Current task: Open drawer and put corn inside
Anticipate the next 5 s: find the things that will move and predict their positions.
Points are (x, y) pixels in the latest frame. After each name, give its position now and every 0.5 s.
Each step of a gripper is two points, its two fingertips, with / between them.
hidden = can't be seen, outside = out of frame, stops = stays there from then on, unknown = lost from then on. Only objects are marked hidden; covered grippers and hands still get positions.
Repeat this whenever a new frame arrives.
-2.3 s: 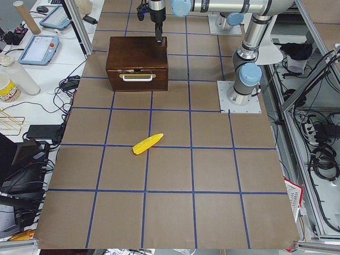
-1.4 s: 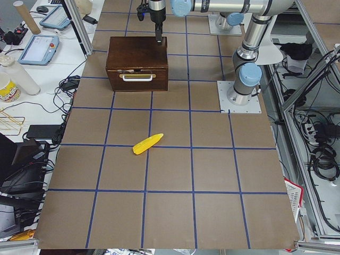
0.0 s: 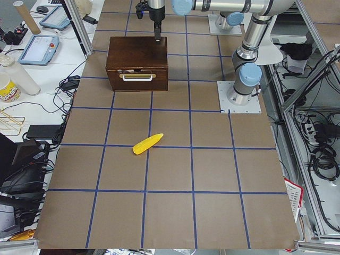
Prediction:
robot's left gripper: (158, 45)/(159, 34) (156, 45)/(157, 35) (150, 59)/(149, 47) (140, 82)/(141, 68) (136, 95)/(137, 80) (134, 95)/(136, 81) (134, 92)/(136, 78) (134, 93)/(137, 79) stops

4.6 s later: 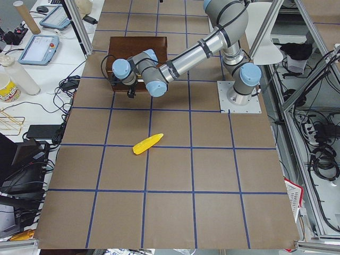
wooden drawer with white handle: (138, 70) (138, 71) (138, 72) (138, 74) (138, 77) (137, 80) (137, 82) (137, 84) (137, 86) stops
robot's left gripper: (135, 94)/(137, 80) (135, 95)/(137, 81) (134, 96)/(137, 82) (134, 99)/(137, 84) (133, 101)/(137, 87) (132, 104)/(136, 90) (132, 107)/(136, 93) (132, 112)/(137, 98) (130, 114)/(136, 100) (130, 114)/(135, 99) (132, 122)/(133, 107)

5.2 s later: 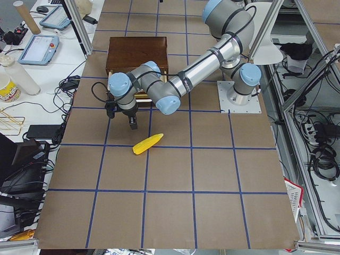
yellow corn cob: (147, 144) (147, 144) (147, 144) (147, 144) (147, 144) (143, 135) (136, 116) (129, 98) (131, 92) (133, 87) (135, 83)
robot's left gripper: (135, 127)/(134, 112) (144, 132)/(138, 120) (147, 141)/(140, 129) (148, 147)/(141, 135) (149, 149)/(143, 139) (147, 146)/(144, 140) (138, 136)/(137, 130) (127, 102)/(127, 98) (128, 78)/(129, 74) (134, 81)/(134, 77) (134, 86)/(135, 82)

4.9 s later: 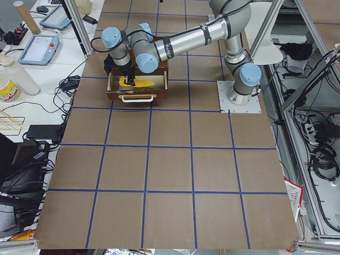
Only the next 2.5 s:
robot's left gripper: (134, 86)/(135, 82) (133, 87)/(135, 80) (130, 84)/(132, 71) (129, 68)/(131, 55) (140, 52)/(142, 41) (148, 51)/(150, 40)

